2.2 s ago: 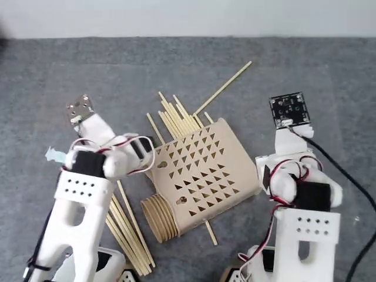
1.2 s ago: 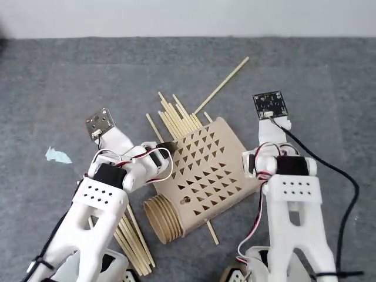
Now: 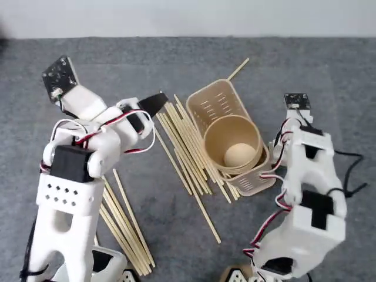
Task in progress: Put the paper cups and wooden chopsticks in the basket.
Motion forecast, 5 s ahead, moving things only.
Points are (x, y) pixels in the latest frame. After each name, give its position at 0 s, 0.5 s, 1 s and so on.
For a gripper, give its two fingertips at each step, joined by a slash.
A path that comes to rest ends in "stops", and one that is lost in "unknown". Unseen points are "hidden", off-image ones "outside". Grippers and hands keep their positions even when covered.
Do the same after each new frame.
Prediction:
beige perforated basket: (231, 139) (240, 137) (243, 136) (243, 136) (245, 136) (250, 135) (260, 133) (286, 126) (306, 120) (303, 112) (304, 109)
stack of brown paper cups: (235, 147) (253, 142) (257, 141) (256, 142) (257, 142) (260, 142) (268, 142) (292, 142) (308, 141) (309, 123) (316, 114)
wooden chopstick: (229, 151) (227, 152) (227, 152) (227, 152) (228, 152) (232, 150) (239, 148) (260, 144) (270, 143) stops
left gripper: (123, 155)/(166, 95) (140, 168)/(186, 118) (143, 174)/(191, 130) (134, 179)/(180, 132) (130, 179)/(175, 130) (129, 178)/(172, 127) stops
right gripper: (269, 160)/(276, 162) (275, 152)/(282, 153) (302, 127)/(311, 128) (302, 120)/(315, 119) (272, 114)/(288, 111) (266, 106)/(281, 104) (267, 100)/(282, 97) (297, 98)/(311, 97) (313, 96)/(326, 95) (304, 85)/(314, 83) (311, 82)/(323, 80)

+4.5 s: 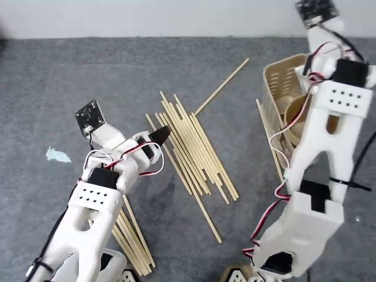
beige perforated basket: (303, 112) (304, 109) (306, 106) (306, 105) (306, 105) (308, 105) (305, 100) (302, 95) stops
stack of brown paper cups: (309, 123) (316, 114) (322, 105) (324, 103) (324, 103) (327, 103) (323, 98) (317, 92) (321, 91) (324, 90) (325, 90)
right gripper: (304, 85)/(314, 83) (311, 82)/(323, 80) (318, 78)/(331, 78) (319, 96)/(341, 99) (305, 125)/(347, 131) (292, 135)/(368, 149) (283, 135)/(362, 147) (277, 133)/(350, 142) (281, 138)/(364, 144) (291, 142)/(365, 146) (303, 144)/(349, 148)

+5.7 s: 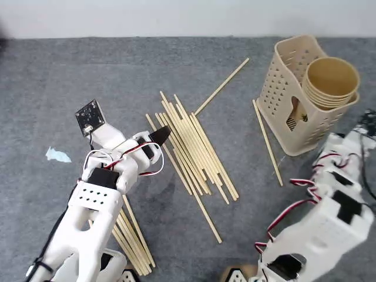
beige perforated basket: (305, 96) (298, 92) (295, 91) (281, 88) (260, 83) (252, 82) stops
stack of brown paper cups: (325, 90) (316, 86) (313, 85) (292, 79) (260, 71) (246, 69) stops
wooden chopstick: (268, 143) (265, 143) (264, 143) (250, 146) (227, 150) (221, 152) stops
left gripper: (129, 178)/(170, 127) (129, 178)/(170, 127) (129, 178)/(170, 127) (129, 178)/(170, 127) (129, 178)/(170, 127) (129, 178)/(170, 127) (129, 178)/(170, 127) (129, 178)/(170, 127) (129, 178)/(170, 127) (121, 177)/(161, 125) (113, 175)/(151, 121)
right gripper: (319, 147)/(326, 151) (308, 143)/(315, 146) (305, 141)/(312, 143) (285, 137)/(292, 138) (252, 133)/(260, 131) (246, 127)/(254, 125) (273, 115)/(281, 113) (286, 106)/(294, 105) (273, 100)/(284, 101) (235, 96)/(250, 97) (199, 89)/(212, 89)

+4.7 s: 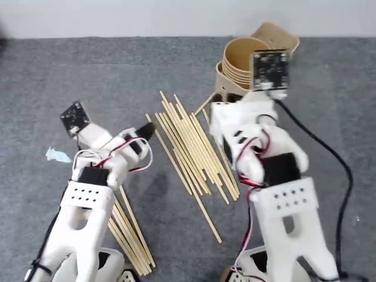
beige perforated basket: (252, 82) (252, 82) (258, 80) (264, 78) (265, 78) (266, 79) (266, 79) (283, 79) (302, 84) stops
stack of brown paper cups: (246, 69) (246, 69) (254, 68) (262, 67) (264, 67) (263, 67) (263, 68) (284, 70) (321, 78) stops
left gripper: (115, 176)/(154, 123) (111, 175)/(148, 119) stops
right gripper: (216, 95)/(233, 95) (187, 86)/(197, 85) (213, 99)/(222, 98) (239, 111)/(247, 110) (227, 107)/(235, 106) (206, 98)/(214, 97) (185, 90)/(193, 88) (221, 107)/(229, 105) (265, 116)/(273, 114) (273, 126)/(281, 123) (288, 133)/(297, 130)

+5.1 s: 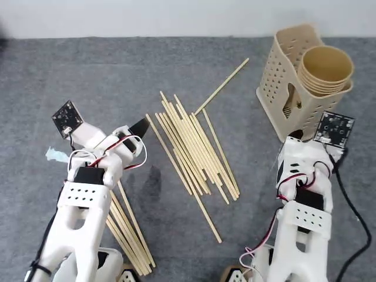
beige perforated basket: (302, 84) (302, 84) (302, 84) (302, 84) (303, 84) (306, 83) (304, 84) (301, 84) (297, 85) (292, 89) (286, 95)
stack of brown paper cups: (321, 78) (321, 78) (321, 78) (321, 78) (323, 77) (328, 75) (324, 77) (321, 77) (317, 74) (315, 76) (311, 84)
right gripper: (291, 135)/(301, 131) (287, 141)/(331, 149) (283, 147)/(361, 167) (269, 125)/(343, 122) (266, 89)/(318, 81) (262, 76)/(299, 65) (260, 77)/(295, 64) (260, 78)/(289, 63) (268, 76)/(281, 68) (269, 83)/(278, 75) (266, 86)/(274, 78)

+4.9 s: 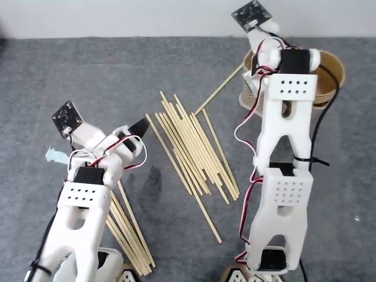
beige perforated basket: (288, 93) (278, 100) (270, 104) (265, 105) stops
stack of brown paper cups: (313, 82) (305, 91) (297, 94) (292, 92) stops
left gripper: (111, 175)/(148, 119) (111, 175)/(148, 119) (111, 175)/(148, 119) (111, 175)/(148, 119) (111, 175)/(148, 119) (111, 175)/(148, 119) (94, 170)/(136, 125) (83, 180)/(135, 160) (92, 201)/(140, 190) (98, 205)/(140, 195) (108, 206)/(139, 198)
right gripper: (267, 86)/(276, 78) (260, 90)/(269, 82) (253, 97)/(264, 86) (235, 106)/(250, 92) (219, 126)/(234, 113) (219, 159)/(231, 148) (240, 185)/(250, 179) (239, 183)/(248, 179) stops

